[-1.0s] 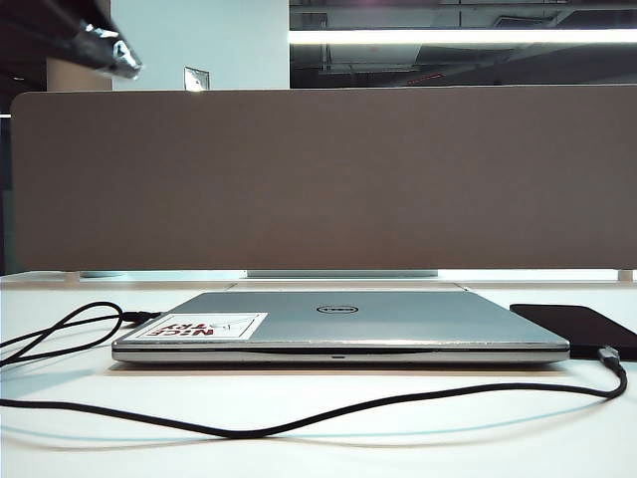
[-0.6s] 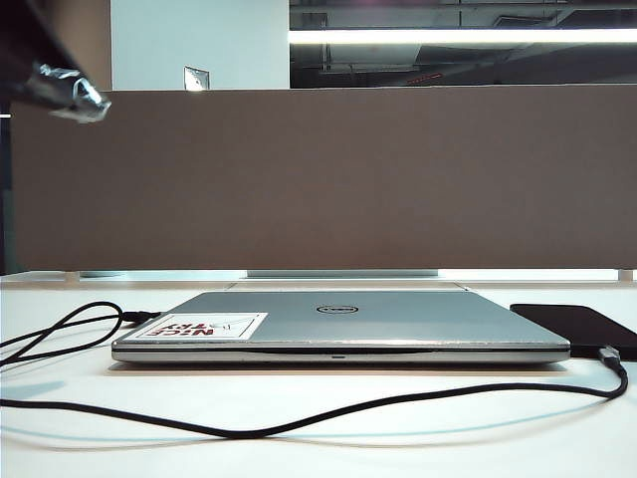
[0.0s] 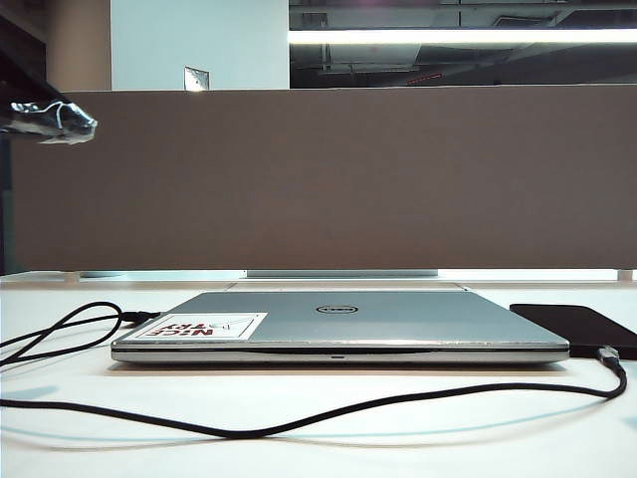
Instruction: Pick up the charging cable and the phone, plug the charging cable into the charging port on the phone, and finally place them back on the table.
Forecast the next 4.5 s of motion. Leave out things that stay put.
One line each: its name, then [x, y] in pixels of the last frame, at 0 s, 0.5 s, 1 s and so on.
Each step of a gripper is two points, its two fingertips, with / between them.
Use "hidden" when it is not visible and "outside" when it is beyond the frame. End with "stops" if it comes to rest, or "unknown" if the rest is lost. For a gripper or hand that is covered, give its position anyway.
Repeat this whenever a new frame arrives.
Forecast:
robot's left gripper: [89, 127]/[93, 124] [93, 156]/[97, 153] outside outside outside stops

